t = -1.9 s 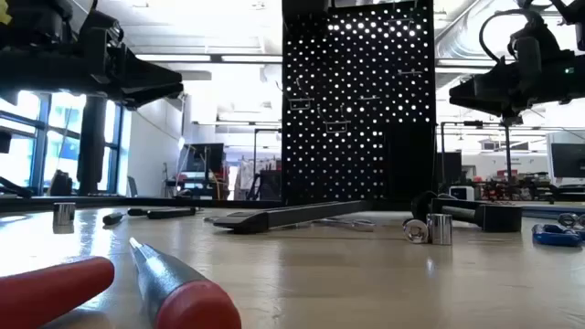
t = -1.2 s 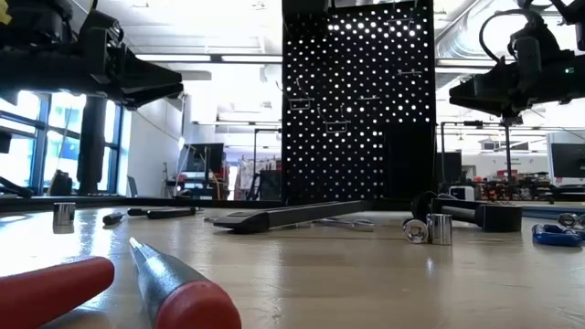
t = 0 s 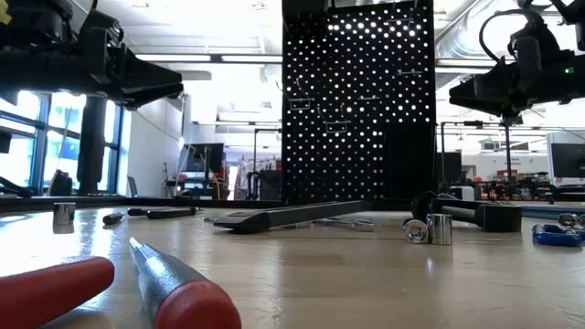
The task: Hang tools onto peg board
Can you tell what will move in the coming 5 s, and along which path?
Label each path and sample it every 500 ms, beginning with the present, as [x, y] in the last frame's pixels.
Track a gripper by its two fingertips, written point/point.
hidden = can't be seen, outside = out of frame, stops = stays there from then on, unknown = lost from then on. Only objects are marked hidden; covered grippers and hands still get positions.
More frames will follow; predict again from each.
gray screwdriver with red cap: [183, 292] [183, 292] [183, 292] [183, 292] [183, 292] [183, 292] [183, 292] [183, 292] [183, 292] [170, 294] [166, 294]
robot's right gripper: [446, 101]/[447, 108] [446, 101]/[447, 108] [446, 101]/[447, 108] [446, 101]/[447, 108] [446, 100]/[447, 107] [447, 105]/[447, 110] [447, 107]/[447, 111] [446, 102]/[447, 108] outside/[480, 0] outside [411, 52]/[408, 57]

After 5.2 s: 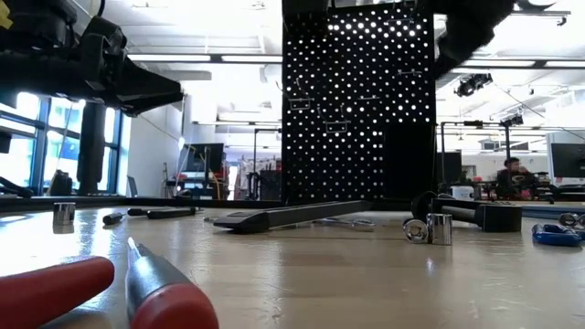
gray screwdriver with red cap: [166, 294] [169, 294] [170, 294] [170, 294] [171, 294] [170, 294] [169, 294] [172, 294] [172, 293] [185, 292] [190, 292]
robot's left gripper: [184, 96]/[181, 88] [184, 97]/[181, 89] [184, 97]/[181, 89] [184, 97]/[181, 90] [181, 115]/[178, 109] [179, 118]/[171, 108] [190, 109]/[176, 92] [238, 165]/[234, 154] [281, 204]/[286, 197] [284, 211]/[289, 205] [286, 204]/[290, 199]
robot's right gripper: [428, 90]/[424, 94] [372, 41]/[371, 49] outside outside [413, 24]/[406, 36] [456, 43]/[444, 62] [398, 97]/[387, 105] [355, 177]/[346, 165] [358, 222]/[346, 197] [327, 227]/[323, 206] [331, 222]/[331, 222]

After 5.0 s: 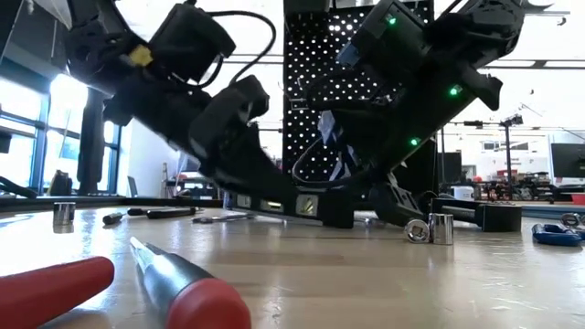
black spirit level: [289, 206] [280, 212] [279, 213] [279, 213] [273, 213] [262, 212] [285, 181] [313, 134] [313, 76] [301, 23] [293, 15]
robot's left gripper: [286, 204]/[290, 199] [282, 209]/[286, 205] [283, 204]/[284, 204] [273, 187]/[269, 197] [266, 206]/[256, 212] [264, 218]/[248, 223] [288, 195]/[279, 199] [304, 159]/[299, 164] [316, 78]/[320, 81] [313, 13]/[323, 16] [306, 4]/[317, 10]
robot's right gripper: [331, 222]/[331, 222] [359, 218]/[358, 217] [325, 181]/[324, 179] [306, 221]/[314, 214] [304, 238]/[311, 232] [313, 223]/[314, 218] [336, 179]/[336, 178] [357, 91]/[358, 101] [391, 0]/[398, 22] outside outside

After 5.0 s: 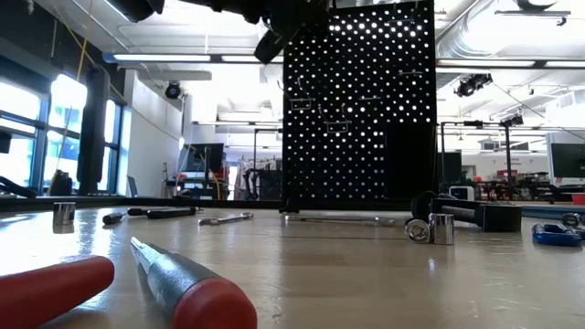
black spirit level: [293, 16] [293, 14] [295, 16] [351, 12] [388, 22] [400, 47] [412, 71] [410, 105] [417, 127] stops
robot's left gripper: [306, 5]/[317, 11] [305, 4]/[316, 10] [305, 6]/[317, 15] outside/[318, 6] [303, 34]/[315, 52] [302, 65]/[311, 80] [298, 89]/[302, 104] [287, 106]/[288, 123] [272, 114]/[273, 135] [219, 121]/[225, 136] [156, 174]/[166, 183]
robot's right gripper: outside outside outside outside outside [415, 28]/[415, 28] [400, 65]/[399, 65] [396, 78]/[396, 77] [397, 78]/[397, 75] [401, 53]/[399, 53] [398, 40]/[392, 44]

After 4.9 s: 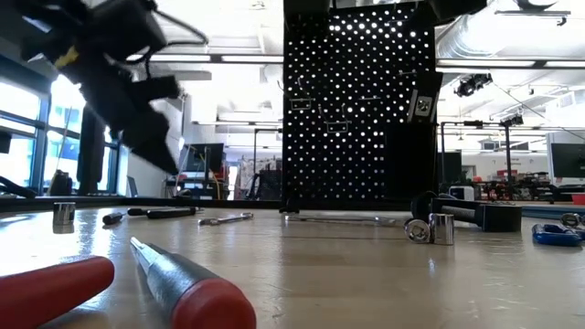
black-handled pliers: [165, 212] [165, 212] [177, 212] [179, 212] [182, 180] [201, 132] [220, 85] [239, 66] [261, 62] [270, 23] [320, 17]
robot's left gripper: [163, 167]/[173, 175] [148, 198]/[162, 201] [156, 220]/[168, 227] [179, 212]/[181, 214] [197, 175]/[199, 176] [212, 124]/[214, 125] [220, 73]/[222, 74] [235, 64]/[237, 65] [255, 63]/[258, 64] [269, 7]/[273, 6] outside
robot's right gripper: [400, 36]/[395, 40] [379, 71]/[373, 72] [368, 72]/[363, 74] [368, 62]/[362, 66] [360, 47]/[356, 54] [347, 76]/[347, 82] [362, 115]/[363, 118] [377, 146]/[379, 149] [375, 144]/[376, 146] [355, 27]/[360, 39] outside/[349, 5]

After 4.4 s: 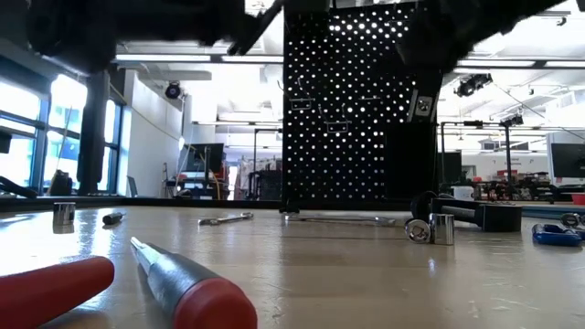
black-handled pliers: [261, 24] [310, 18] [359, 12] [397, 7] [386, 5] [389, 3] [402, 1] hidden [416, 1] [424, 4] [415, 8]
robot's left gripper: [261, 18]/[265, 18] outside outside outside outside outside outside outside outside outside outside
robot's right gripper: [365, 64]/[369, 72] outside/[352, 8] outside outside outside outside outside outside outside [427, 2]/[427, 4] [416, 21]/[416, 23]

